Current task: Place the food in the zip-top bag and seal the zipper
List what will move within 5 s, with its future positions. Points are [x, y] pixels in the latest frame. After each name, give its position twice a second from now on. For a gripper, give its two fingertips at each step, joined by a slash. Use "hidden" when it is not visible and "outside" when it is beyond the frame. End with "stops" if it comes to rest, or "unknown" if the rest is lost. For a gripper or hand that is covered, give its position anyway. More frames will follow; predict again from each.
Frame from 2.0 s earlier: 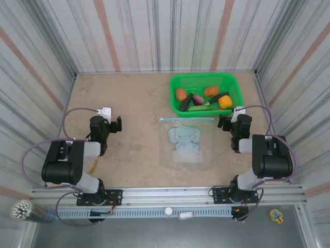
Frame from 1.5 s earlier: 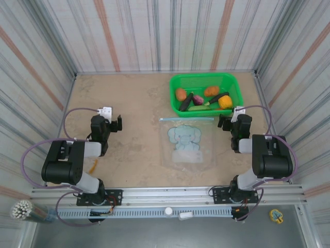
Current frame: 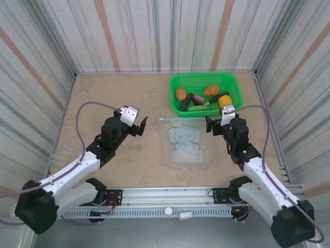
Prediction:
clear zip-top bag with elephant print: [187, 144] [187, 144] [187, 144] [180, 140] [161, 129] [157, 127] [157, 127] [156, 128] [156, 129] [147, 131] [142, 132]
robot's left gripper: [128, 108]/[146, 117] [109, 114]/[128, 111] [155, 144]/[167, 142] [159, 141]/[169, 140] [136, 115]/[150, 113] [138, 132]/[153, 130] [124, 140]/[139, 138] [120, 123]/[135, 121] [118, 121]/[133, 118] [130, 123]/[146, 122] [153, 128]/[168, 130]
robot's right gripper: [207, 116]/[225, 112] [208, 119]/[226, 122] [211, 142]/[221, 145] [199, 154]/[205, 155] [157, 150]/[169, 150] [178, 132]/[189, 131] [176, 126]/[190, 124] [165, 142]/[174, 139] [179, 124]/[190, 124] [163, 141]/[173, 140] [208, 117]/[218, 122]

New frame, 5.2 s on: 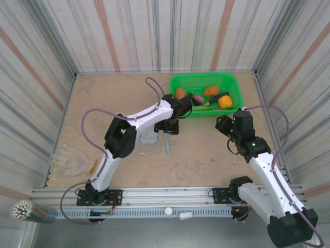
clear zip-top bag with elephant print: [142, 132] [142, 132] [139, 131] [136, 130] [139, 125] [141, 125] [141, 124] [142, 122] [141, 121] [149, 115] [150, 111]
robot's left gripper: [157, 132]/[170, 133] [158, 130]/[166, 131] [156, 128]/[160, 128] [154, 129]/[155, 129] [151, 123]/[151, 123] [149, 124]/[149, 124] [149, 118]/[149, 118] [147, 111]/[147, 111] [139, 110]/[140, 110] [139, 114]/[139, 114] [143, 109]/[143, 109]
robot's right gripper: [217, 119]/[227, 125] [219, 126]/[227, 131] [218, 126]/[225, 131] [217, 127]/[224, 131] [192, 123]/[202, 125] [176, 114]/[178, 114] [156, 119]/[156, 119] [147, 118]/[157, 120] [151, 121]/[169, 122] [147, 114]/[151, 114] [147, 113]/[157, 114]

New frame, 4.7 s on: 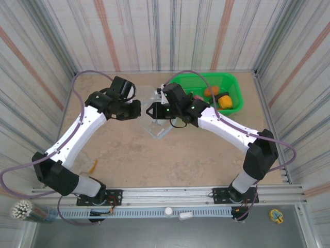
clear zip-top bag with elephant print: [153, 113] [148, 110] [138, 115] [137, 117] [136, 119] [134, 123] [134, 124] [133, 124] [133, 126] [136, 126] [141, 123]
green plastic basket: [206, 95] [206, 95] [206, 95] [207, 98] [209, 105] [209, 118] [209, 119] [207, 121] stops
smooth brown potato: hidden hidden [180, 94] [181, 96] [183, 103] [185, 112] [185, 112] [182, 118] [182, 119] [173, 118] [149, 127]
lumpy orange-brown potato: [211, 91] [211, 91] hidden hidden hidden hidden [219, 117] [218, 120] stops
purple onion: [198, 100] [198, 100] [198, 100] hidden [200, 109] hidden [202, 122] [200, 125] [199, 127] stops
yellow bell pepper: [225, 102] [225, 102] hidden hidden [228, 115] [230, 131] [230, 130] [229, 132] [228, 134] [228, 134] hidden
dark eggplant: [186, 102] [186, 102] [186, 102] [186, 105] [188, 112] [188, 122] [188, 122] [187, 126] [186, 129] stops
slender dark eggplant: [217, 98] [217, 98] hidden hidden hidden hidden [221, 124] [220, 126] [220, 128] [220, 128] hidden
green cucumber: hidden hidden [199, 109] [200, 112] [202, 119] [201, 132] [201, 132] [200, 135] stops
orange carrot: [218, 109] [218, 109] hidden hidden [219, 121] [217, 137] [217, 137] [215, 140] stops
robot's left gripper: [139, 114]/[139, 114] [141, 105]/[141, 105] [134, 109]/[134, 109] [131, 112]/[131, 112] [129, 114]/[129, 114] [128, 118]/[128, 118] [127, 119]/[128, 119] [126, 119]/[126, 119] [126, 121]/[127, 121] [131, 116]/[132, 116] [135, 108]/[135, 108]
robot's right gripper: [147, 112]/[153, 112] [148, 114]/[151, 114] [178, 91]/[178, 91] [200, 104]/[207, 105] [201, 120]/[216, 121] [198, 131]/[213, 132] [181, 105]/[195, 108] [179, 110]/[187, 112] [177, 120]/[184, 121] [176, 97]/[183, 98] [142, 104]/[149, 103]

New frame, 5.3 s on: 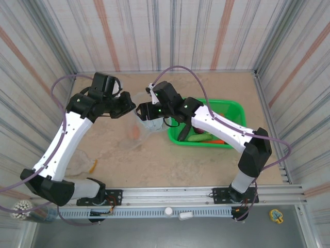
clear zip-top bag with elephant print: [144, 122] [146, 115] [145, 114] [144, 113] [144, 113] [145, 113] [145, 114] [146, 114] [147, 115] [153, 116] [152, 120]
smooth brown potato: [134, 132] [137, 134] [139, 134] [138, 134] [138, 134] [139, 134] [139, 134] [139, 135] [139, 135] [145, 135] [143, 135]
lumpy orange-brown potato: [217, 120] hidden [216, 121] [216, 121] [216, 121] [214, 121] [213, 119] [203, 111] [181, 98] [157, 105] [152, 112]
robot's left gripper: [135, 106]/[135, 106] [132, 107]/[133, 107] [134, 107]/[134, 107] [134, 107]/[134, 107] [134, 107]/[134, 107] [135, 107]/[135, 107] [136, 107]/[136, 107] [137, 108]/[137, 108] [142, 108]/[142, 108] [145, 109]/[145, 109] [142, 106]/[143, 106]
robot's right gripper: [136, 112]/[150, 109] [145, 103]/[158, 101] [182, 102]/[196, 104] [212, 115]/[226, 122] [211, 116]/[224, 123] [209, 116]/[222, 122] [209, 116]/[219, 121] [206, 107]/[214, 111] [175, 97]/[183, 97] [151, 107]/[161, 106] [144, 106]/[161, 104]

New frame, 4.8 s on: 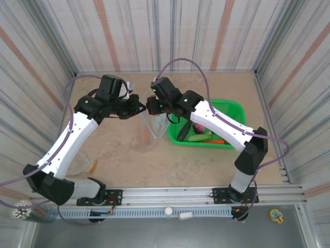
clear zip-top bag with elephant print: [153, 119] [151, 123] [147, 123] [141, 129] [141, 128] [141, 127] [142, 126] stops
smooth brown potato: [145, 135] [138, 135] [137, 138] [128, 144] [129, 145] [129, 146] [130, 146] [130, 145] [130, 145] [133, 145] [135, 144]
lumpy orange-brown potato: [155, 105] [148, 123] [141, 129] [134, 133] [133, 134] [132, 135] [133, 135] [134, 134] stops
purple onion: [199, 128] [199, 128] [199, 128] [199, 128] [199, 128] [199, 128] [199, 125] [193, 112] [159, 114] hidden [142, 123]
robot's left gripper: [145, 108]/[145, 108] [141, 106]/[142, 106] [133, 110]/[133, 110] [127, 113]/[127, 113] [129, 117]/[129, 117] [129, 114]/[129, 114] [129, 113]/[129, 113] [132, 113]/[133, 113] [133, 113]/[133, 113] [133, 111]/[133, 111] [131, 109]/[131, 109]
robot's right gripper: [148, 106]/[158, 104] [145, 109]/[162, 106] [167, 96]/[184, 95] [197, 119]/[215, 122] [197, 124]/[215, 128] [192, 125]/[207, 128] [193, 124]/[203, 126] [188, 108]/[198, 111] [154, 114]/[164, 112] [138, 118]/[149, 116] [134, 116]/[148, 113]

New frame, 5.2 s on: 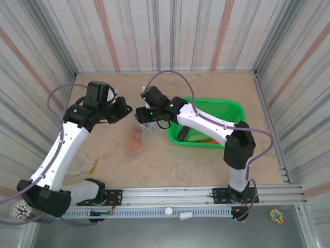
yellow bell pepper: hidden hidden [228, 134] [228, 134] [228, 133] [228, 131] [209, 114] [173, 115] [141, 119] hidden [136, 122]
robot's right gripper: [136, 117]/[149, 115] [153, 104]/[161, 103] [204, 113]/[217, 115] [221, 126]/[236, 131] [221, 128]/[235, 133] [223, 126]/[233, 130] [210, 109]/[222, 113] [160, 103]/[171, 101] [135, 120]/[145, 117] [134, 110]/[146, 110] [132, 111]/[147, 110]

